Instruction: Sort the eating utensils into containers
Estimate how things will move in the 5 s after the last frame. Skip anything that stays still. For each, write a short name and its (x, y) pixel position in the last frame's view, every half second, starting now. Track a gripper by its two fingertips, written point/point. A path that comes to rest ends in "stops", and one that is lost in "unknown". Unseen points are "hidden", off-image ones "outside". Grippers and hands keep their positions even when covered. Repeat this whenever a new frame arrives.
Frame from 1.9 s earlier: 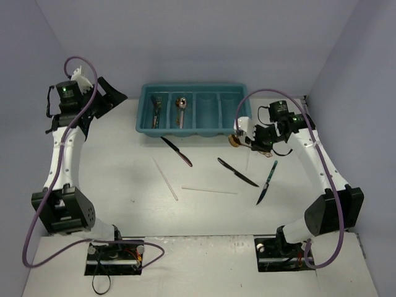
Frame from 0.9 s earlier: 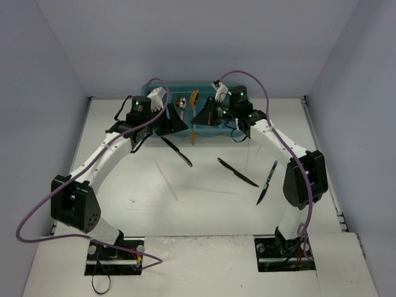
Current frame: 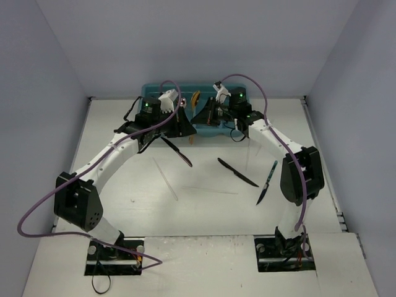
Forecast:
gold spoon: (193, 117) (192, 116) (180, 78) (183, 100) (181, 106) (179, 112) stops
black knife: (177, 152) (177, 152) (177, 152) (177, 152) (177, 152) (177, 152) (177, 152) (177, 152) (178, 155) (180, 164) (181, 168)
robot's left gripper: (188, 132)/(196, 131) (191, 135)/(193, 135) (182, 100)/(183, 100) (183, 117)/(184, 117) (179, 114)/(187, 111) (111, 59)/(131, 52) (101, 95)/(120, 86) (98, 96)/(117, 87) (96, 96)/(114, 86) (93, 97)/(112, 86) (92, 98)/(110, 87)
robot's right gripper: (191, 122)/(192, 122) (188, 120)/(192, 121) (226, 104)/(234, 108) (238, 120)/(248, 119) (229, 130)/(240, 125) (190, 160)/(194, 155) (185, 161)/(190, 156) (180, 161)/(186, 156) (180, 162)/(182, 159) (189, 176)/(192, 173) (189, 176)/(193, 170)

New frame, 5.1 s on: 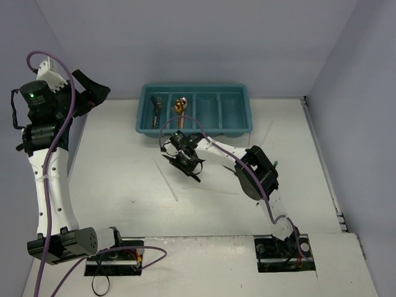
black knife: (181, 168) (180, 169) (179, 172) (181, 173) (182, 157) (184, 118) (209, 95) (208, 104) (208, 108) (207, 113) (207, 115)
robot's left gripper: (91, 98)/(109, 88) (87, 101)/(104, 90) (86, 103)/(103, 91) (85, 104)/(102, 92) (85, 104)/(102, 92) (86, 106)/(105, 95) (67, 113)/(92, 105) (97, 119)/(121, 118) (106, 121)/(129, 121) (107, 123)/(130, 123) (109, 124)/(132, 124)
robot's right gripper: (187, 175)/(191, 170) (186, 175)/(188, 172) (185, 178)/(187, 175) (188, 179)/(189, 176) (189, 164)/(190, 161) (187, 115)/(190, 112) (209, 106)/(212, 105) (210, 105)/(213, 105) (208, 110)/(211, 110) (202, 111)/(211, 109) (229, 140)/(233, 134)

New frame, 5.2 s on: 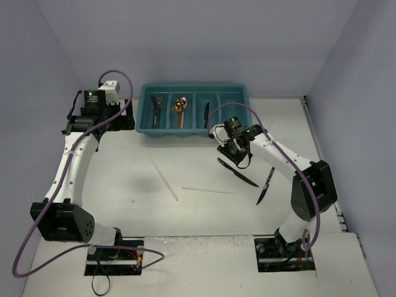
black knife: (238, 173) (238, 173) (235, 174) (231, 176) hidden hidden (217, 180) (215, 176) (211, 171) (208, 168) (198, 147)
robot's left gripper: (111, 123)/(134, 123) (111, 125)/(133, 124) (110, 124)/(133, 124) (114, 124)/(137, 124) (141, 133)/(158, 137) (166, 158)/(177, 164) (180, 169)/(187, 179) (181, 171)/(189, 184) (181, 171)/(190, 184) (186, 178)/(192, 188) (190, 187)/(191, 188)
robot's right gripper: (234, 162)/(238, 157) (231, 174)/(234, 169) (228, 171)/(231, 168) (222, 176)/(223, 174) (215, 186)/(214, 183) (208, 181)/(207, 178) (211, 186)/(209, 183) (208, 180)/(206, 178) (202, 176)/(201, 174) (200, 177)/(198, 175) (203, 181)/(192, 171)

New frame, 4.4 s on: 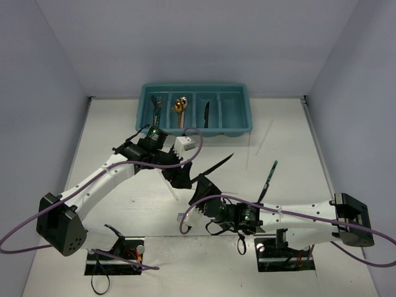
black knife: (209, 171) (199, 150) (189, 130) (196, 93) (203, 102) (208, 109) (206, 115) stops
robot's left gripper: (183, 175)/(192, 187) (190, 187)/(191, 188) (185, 165)/(187, 166) (191, 110)/(193, 110) (201, 120)/(203, 120) (206, 123)/(210, 123) (203, 97)/(220, 98) (185, 86)/(202, 94) (175, 121)/(190, 128) (168, 128)/(183, 133) (164, 126)/(179, 131)
robot's right gripper: (200, 177)/(199, 175) (201, 179)/(195, 174) (215, 177)/(211, 161) (238, 148)/(256, 132) (244, 151)/(264, 138) (245, 152)/(265, 139) (251, 159)/(263, 145) (272, 173)/(269, 159) (283, 176)/(277, 166) (273, 174)/(266, 164) (274, 179)/(266, 170)

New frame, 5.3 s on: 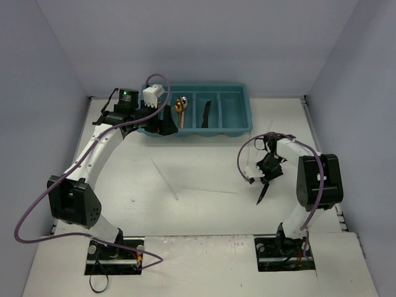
green-handled knife: (267, 183) (256, 184) (231, 155) (204, 117) (207, 104) (209, 98) (209, 101) hidden (209, 115) stops
robot's left gripper: (162, 126)/(178, 130) (158, 126)/(174, 129) (148, 128)/(164, 127) (134, 128)/(150, 123) (135, 138)/(150, 133) (127, 140)/(144, 132) (126, 142)/(143, 134) (119, 141)/(136, 132) (92, 148)/(105, 132) (90, 151)/(104, 135) (90, 151)/(105, 135)
robot's right gripper: (272, 179)/(266, 172) (264, 182)/(263, 180) (234, 152)/(233, 149) (208, 124)/(209, 122) (205, 101)/(208, 101) (207, 108)/(210, 109) (203, 111)/(209, 111) (195, 115)/(198, 113) (177, 180)/(179, 178) (174, 182)/(179, 178) (168, 191)/(174, 184)

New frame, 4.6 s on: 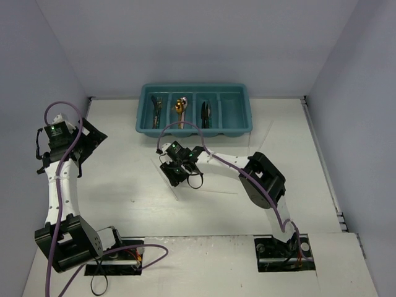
white chopstick: (165, 179) (164, 179) (163, 179) (163, 181) (191, 132) (219, 87) (235, 97) (235, 104) (230, 114) stops
robot's left gripper: (90, 151)/(105, 136) (90, 152)/(105, 136) (88, 152)/(103, 136) (88, 152)/(103, 136) (89, 152)/(104, 136) (90, 151)/(105, 136) (90, 151)/(105, 136) (90, 151)/(105, 136) (99, 143)/(115, 133) (184, 169)/(188, 184) (189, 183)/(187, 196)
robot's right gripper: (172, 185)/(178, 179) (168, 191)/(174, 185) (166, 183)/(168, 182) (168, 187)/(169, 186) (159, 158)/(160, 156) (223, 90)/(225, 90) (234, 101)/(236, 101) (235, 104)/(237, 104) (231, 107)/(238, 107) (252, 91)/(259, 90) (266, 109)/(274, 108)

